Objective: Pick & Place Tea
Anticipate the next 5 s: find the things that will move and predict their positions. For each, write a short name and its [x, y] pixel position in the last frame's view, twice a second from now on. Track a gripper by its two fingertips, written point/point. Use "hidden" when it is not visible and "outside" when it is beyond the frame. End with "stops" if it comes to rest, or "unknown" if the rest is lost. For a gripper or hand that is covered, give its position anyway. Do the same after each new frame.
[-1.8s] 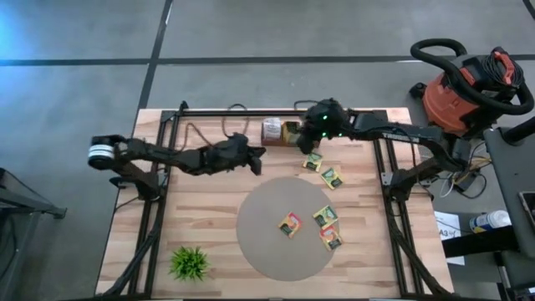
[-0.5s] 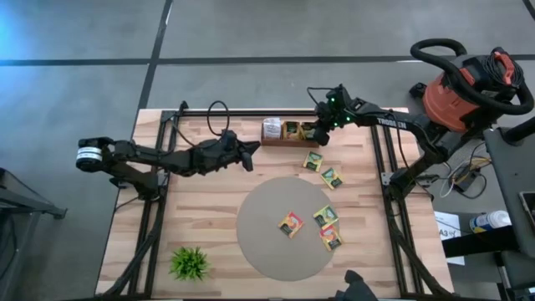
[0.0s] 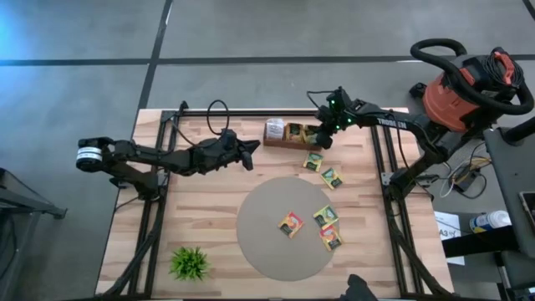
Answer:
robot's left gripper: [259, 141]/[259, 142] [259, 141]/[259, 142] [258, 142]/[259, 143] [258, 144]/[259, 144] [258, 146]/[259, 147] [258, 150]/[259, 151] [258, 154]/[258, 155] [277, 169]/[278, 170] [294, 173]/[294, 174] [293, 167]/[293, 168] [295, 162]/[296, 163]
robot's right gripper: [314, 132]/[314, 132] [317, 131]/[317, 131] [323, 137]/[324, 135] [319, 152]/[320, 148] [323, 135]/[326, 132] [307, 155]/[309, 151] [312, 155]/[314, 151] [322, 166]/[326, 163] [319, 169]/[322, 166] [315, 176]/[318, 173] [316, 166]/[319, 163]

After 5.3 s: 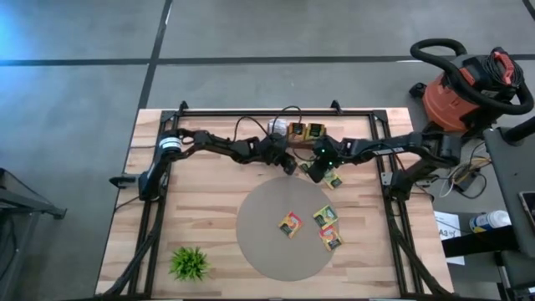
green tea bag: [308, 168] [306, 169] [303, 171] [303, 171] [302, 171] [302, 171] [302, 171] [301, 172] [301, 174] [300, 177] [297, 178]
robot's left gripper: [294, 158]/[295, 159] [293, 162]/[294, 163] [291, 160]/[292, 160] [289, 163]/[290, 164] [291, 167]/[292, 168] [289, 167]/[290, 167] [289, 164]/[291, 164] [290, 170]/[291, 170] [291, 173]/[292, 173] [292, 174]/[293, 174] [283, 173]/[285, 173]
robot's right gripper: [312, 166]/[315, 163] [308, 171]/[311, 169] [308, 170]/[310, 168] [305, 169]/[308, 168] [303, 170]/[305, 169] [304, 170]/[307, 169] [304, 170]/[307, 169] [305, 170]/[307, 169] [305, 170]/[307, 169] [303, 175]/[306, 174] [301, 175]/[304, 175]

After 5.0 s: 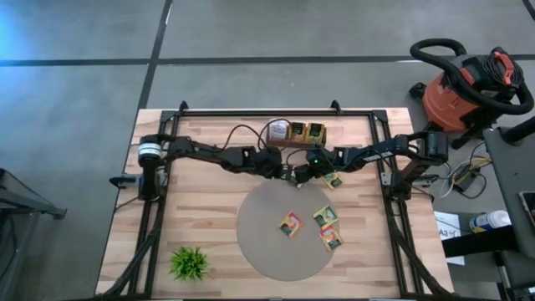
green tea bag: [297, 178] [296, 178] [296, 178] [296, 178] [296, 178] [296, 178] [297, 179] [297, 178] [286, 169] [280, 158] [281, 154]
robot's left gripper: [283, 173]/[285, 173] [285, 182]/[287, 182] [285, 180]/[287, 180] [286, 181]/[288, 181] [284, 180]/[288, 179] [286, 177]/[291, 176] [288, 181]/[292, 181] [291, 179]/[291, 179] [278, 169]/[278, 169] [271, 163]/[271, 163] [276, 153]/[276, 153]
robot's right gripper: [301, 175]/[304, 175] [299, 174]/[302, 173] [299, 175]/[301, 174] [299, 175]/[301, 174] [298, 175]/[301, 174] [296, 174]/[299, 173] [296, 174]/[299, 173] [293, 170]/[295, 169] [310, 158]/[311, 155] [302, 160]/[302, 156] [292, 160]/[292, 155]

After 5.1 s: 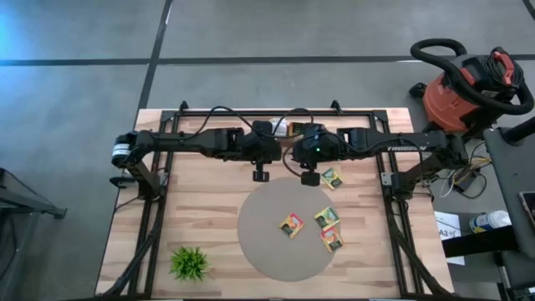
green tea bag: [282, 154] [282, 154] [283, 154] [283, 154] [285, 151] [287, 131] [282, 129] [282, 128] [282, 128] [281, 129] [281, 133]
robot's left gripper: [276, 153]/[276, 153] [276, 155]/[276, 155] [277, 155]/[277, 155] [278, 157]/[278, 157] [270, 143]/[270, 143] [250, 123]/[250, 123] [270, 133]/[270, 134] [270, 129]/[271, 130] [269, 125]/[270, 126] [274, 128]/[275, 130] [275, 131]/[275, 131]
robot's right gripper: [292, 160]/[292, 155] [291, 156]/[291, 151] [289, 163]/[289, 157] [286, 163]/[286, 161] [290, 158]/[290, 158] [290, 131]/[291, 131] [282, 132]/[282, 132] [285, 129]/[285, 129] [285, 129]/[285, 129] [283, 132]/[283, 131] [285, 144]/[288, 139]

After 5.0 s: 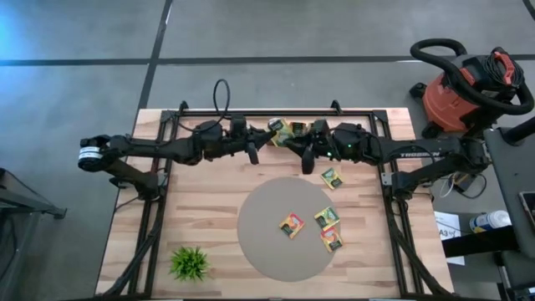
green tea bag: [281, 133] [281, 153] [284, 154] [285, 153] [292, 144] [298, 134] [304, 131] [310, 132] [315, 132] stops
robot's left gripper: [275, 131]/[275, 131] [278, 151]/[278, 151] [282, 153]/[282, 153] [282, 153]/[282, 153] [275, 143]/[276, 147] [247, 140]/[249, 144] [235, 139]/[237, 142] stops
robot's right gripper: [285, 144]/[288, 139] [296, 154]/[297, 144] [287, 156]/[287, 146] [288, 152]/[288, 151] [289, 147]/[289, 147] [301, 135]/[301, 135] [315, 136]/[315, 136] [318, 133]/[318, 133] [318, 137]/[318, 137] [319, 138]/[319, 135] [319, 132]/[320, 126]

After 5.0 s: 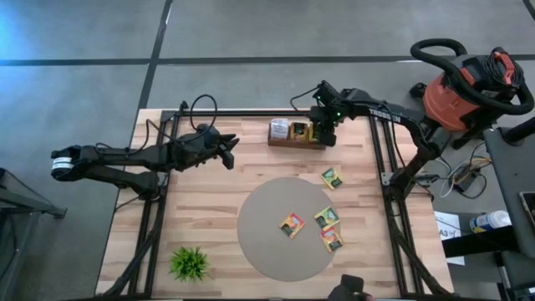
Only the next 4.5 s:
green tea bag: [332, 178] [332, 178] [332, 178] [332, 178] [332, 178] [332, 178] [333, 177] [322, 176] [299, 174] [281, 173]
robot's left gripper: [235, 135]/[238, 138] [237, 137]/[239, 140] [238, 150]/[241, 153] [239, 155]/[241, 157] [238, 154]/[241, 154] [240, 156]/[243, 156] [243, 158]/[246, 157] [252, 162]/[255, 162] stops
robot's right gripper: [319, 132]/[320, 126] [334, 145]/[336, 140] [339, 170]/[342, 167] [344, 183]/[346, 180] [333, 180]/[335, 177] [325, 182]/[326, 180] [333, 184]/[335, 183] [330, 184]/[332, 183] [302, 180]/[304, 179] [275, 172]/[276, 170]

